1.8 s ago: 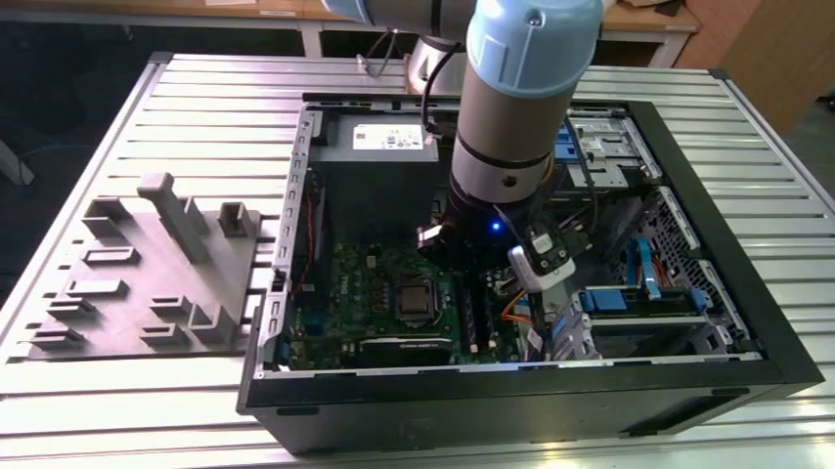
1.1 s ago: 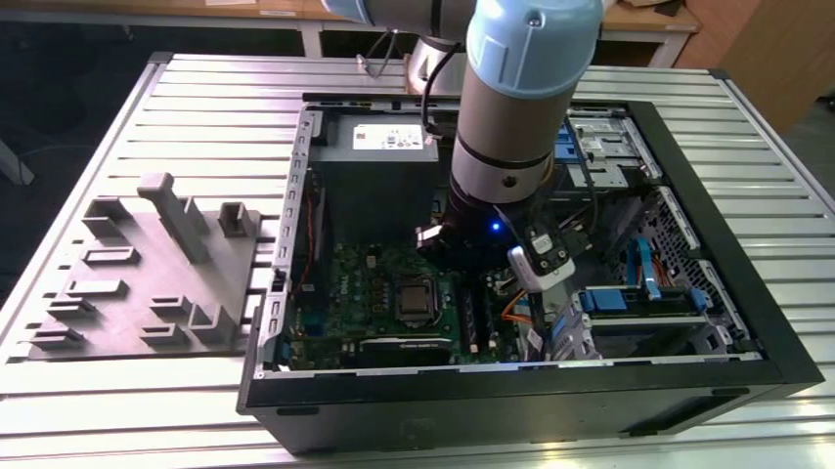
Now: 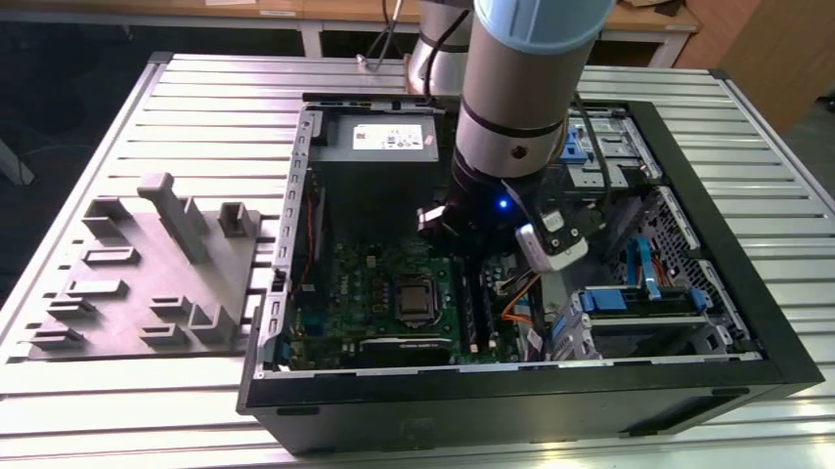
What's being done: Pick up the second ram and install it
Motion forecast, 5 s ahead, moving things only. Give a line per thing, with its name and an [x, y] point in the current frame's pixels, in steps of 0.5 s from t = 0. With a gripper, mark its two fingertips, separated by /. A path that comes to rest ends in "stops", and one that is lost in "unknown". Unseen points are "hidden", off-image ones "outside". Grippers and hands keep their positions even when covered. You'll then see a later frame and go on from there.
gripper: [474, 269]/[466, 270] [474, 269]/[466, 269] [471, 269]/[470, 269] [471, 269]/[470, 269] [471, 268]/[471, 268] [471, 268]/[471, 268] [470, 265]/[470, 265] [469, 256]/[469, 256] [468, 251]/[468, 251] stops

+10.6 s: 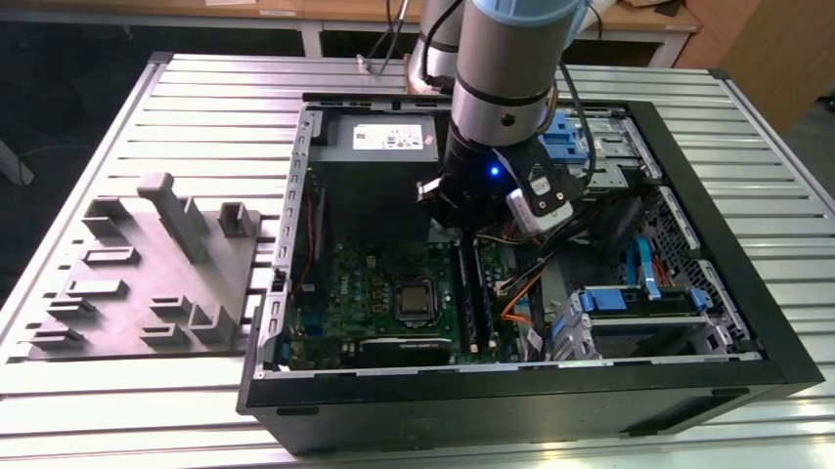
gripper: [466, 242]/[466, 242] [466, 244]/[466, 244] [468, 255]/[468, 255] [470, 268]/[470, 268] [472, 279]/[471, 279] [472, 286]/[472, 286] [473, 292]/[473, 292] [473, 293]/[473, 293] [473, 295]/[473, 295] stops

